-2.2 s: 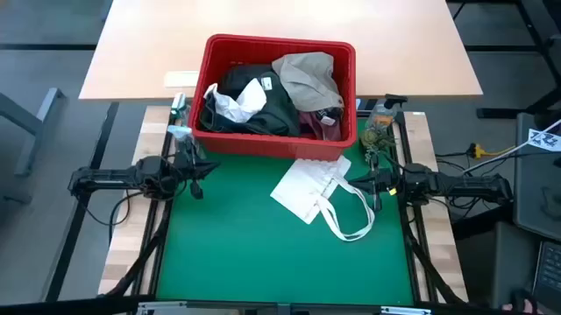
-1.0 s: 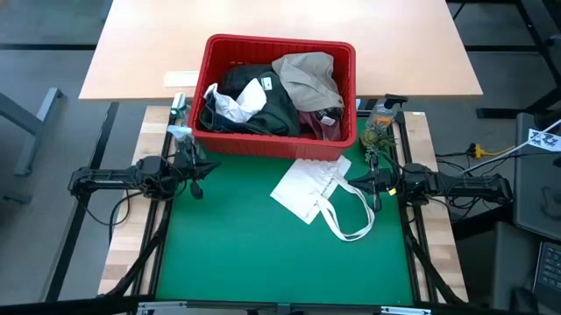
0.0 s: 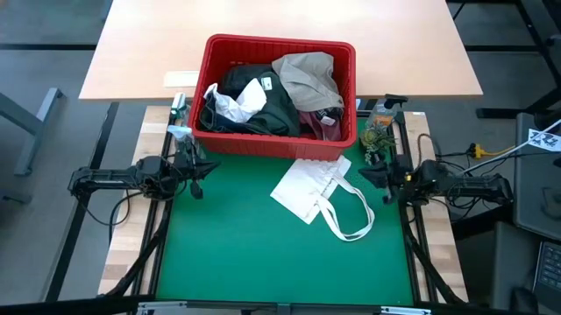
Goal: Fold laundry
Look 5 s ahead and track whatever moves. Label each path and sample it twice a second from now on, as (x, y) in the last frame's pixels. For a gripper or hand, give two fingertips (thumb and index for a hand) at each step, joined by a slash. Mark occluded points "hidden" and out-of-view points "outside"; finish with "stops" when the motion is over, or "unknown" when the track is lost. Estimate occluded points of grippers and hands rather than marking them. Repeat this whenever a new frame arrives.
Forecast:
left gripper: (221, 163)/(221, 164) (220, 162)/(220, 163) (219, 161)/(219, 162) (218, 160)/(218, 161) (218, 160)/(218, 161) (218, 160)/(218, 161) (218, 160)/(218, 161) (218, 160)/(218, 161) (218, 160)/(218, 161) (215, 157)/(215, 158) (203, 148)/(205, 151)
right gripper: (358, 170)/(358, 171) (361, 161)/(361, 165) (365, 153)/(365, 158) (364, 144)/(363, 151) (345, 134)/(344, 144) (326, 123)/(325, 136) (326, 116)/(327, 131) (326, 111)/(327, 124) (324, 110)/(325, 115) (314, 93)/(314, 96) (319, 65)/(319, 69)
human hand: outside outside outside outside outside outside (374, 311)/(386, 298) (369, 308)/(381, 289) (360, 307)/(372, 291) (354, 313)/(365, 303) outside

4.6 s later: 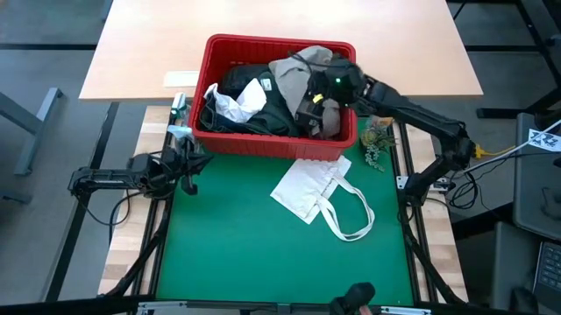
beige shorts: (306, 85) (303, 84) (301, 84) (306, 86) (309, 90) (310, 93) (312, 96) (315, 99) (319, 127) (323, 183) (319, 214)
left gripper: (214, 156)/(214, 157) (201, 146)/(202, 149) (192, 137)/(195, 142) (209, 132)/(213, 143) (233, 123)/(238, 136) (241, 112)/(247, 127) (247, 111)/(253, 125) (247, 119)/(250, 125) (228, 134)/(229, 137) (203, 158)/(203, 161) (199, 185)/(198, 188)
right gripper: (311, 88)/(311, 92) (321, 60)/(321, 63) (334, 35)/(333, 38) (347, 30)/(347, 34) (351, 34)/(350, 38) (351, 38)/(350, 41) (351, 40)/(351, 43) (357, 44)/(357, 47) (371, 82)/(372, 85) (390, 145)/(391, 149) (384, 177)/(385, 181)

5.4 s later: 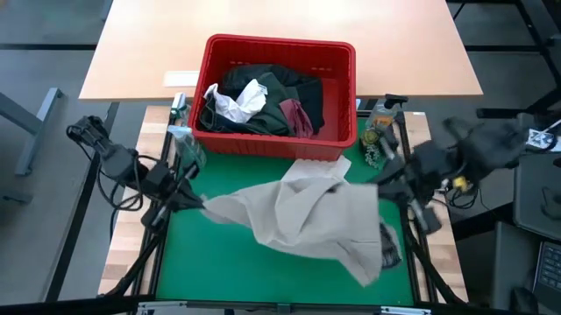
beige shorts: (313, 222) (289, 248) (278, 274) (297, 233) (303, 229) stops
left gripper: (205, 205)/(204, 207) (198, 225)/(197, 228) (197, 232)/(195, 235) (229, 208)/(228, 211) (237, 209)/(236, 212) (237, 209)/(236, 212) (237, 210)/(236, 213) (237, 211)/(237, 213) (238, 211)/(237, 214) (238, 211)/(237, 214) (234, 215)/(233, 218)
right gripper: (369, 184)/(370, 187) (356, 229)/(356, 232) (350, 251)/(350, 255) (343, 220)/(343, 224) (346, 206)/(347, 210) (348, 208)/(354, 219) (351, 212)/(356, 224) (354, 217)/(359, 229) (356, 219)/(361, 230) (355, 220)/(358, 226) (351, 216)/(352, 220)

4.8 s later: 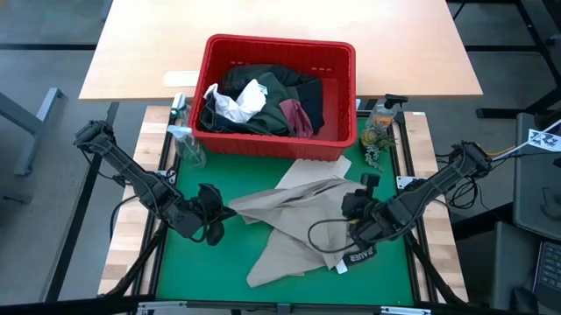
beige shorts: (304, 229) (296, 235) (276, 262) (294, 246) (295, 233) (300, 227) stops
left gripper: (238, 211)/(237, 214) (226, 223)/(225, 226) (181, 250)/(180, 253) (206, 218)/(205, 220) (222, 198)/(221, 200) (228, 183)/(227, 185) (232, 170)/(231, 172) (236, 174)/(226, 177) (244, 191)/(232, 198) (248, 201)/(237, 210) (244, 210)/(238, 216)
right gripper: (353, 220)/(355, 223) (345, 210)/(346, 214) (359, 239)/(360, 243) (360, 203)/(361, 206) (355, 179)/(356, 182) (356, 168)/(357, 170) (356, 160)/(358, 163) (357, 160)/(359, 163) (356, 160)/(359, 163) (352, 161)/(355, 165) (348, 161)/(352, 167)

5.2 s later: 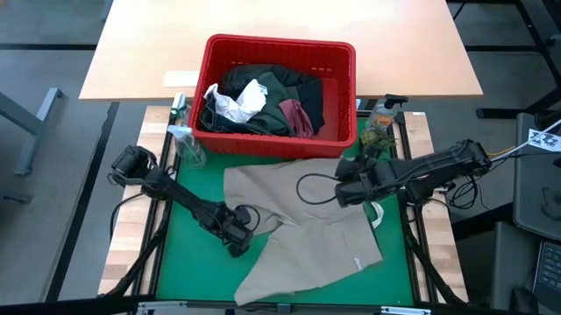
left gripper: (240, 214)/(238, 217) (238, 216)/(235, 219) (236, 221)/(233, 224) (235, 224)/(231, 228) (235, 231)/(229, 236) (238, 245)/(228, 251) (240, 259)/(228, 267) (237, 265)/(224, 273) (245, 256)/(232, 265) (252, 250)/(239, 259) (256, 248)/(244, 257)
right gripper: (346, 161)/(351, 168) (337, 174)/(339, 183) (339, 176)/(341, 182) (337, 173)/(339, 177) (336, 176)/(338, 183) (339, 197)/(342, 206) (342, 218)/(346, 230) (346, 225)/(352, 238) (346, 225)/(352, 238) (347, 227)/(352, 240) (352, 236)/(358, 248)

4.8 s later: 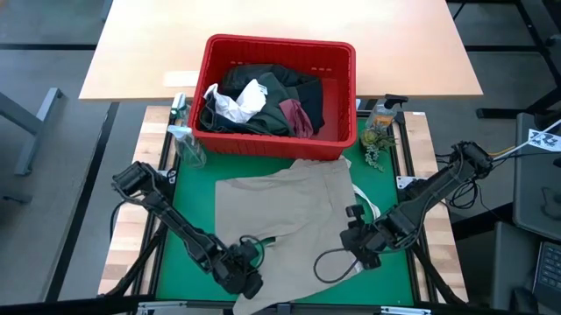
left gripper: (256, 248)/(244, 257) (256, 248)/(244, 257) (256, 248)/(244, 257) (256, 248)/(244, 257) (255, 250)/(243, 259) (252, 262)/(240, 270) (248, 272)/(236, 278) (243, 267)/(231, 268) (245, 255)/(232, 253) (248, 256)/(237, 254) (244, 255)/(240, 255)
right gripper: (348, 230)/(353, 243) (358, 244)/(365, 256) (360, 246)/(367, 258) (363, 249)/(369, 259) (366, 255)/(370, 260) stops

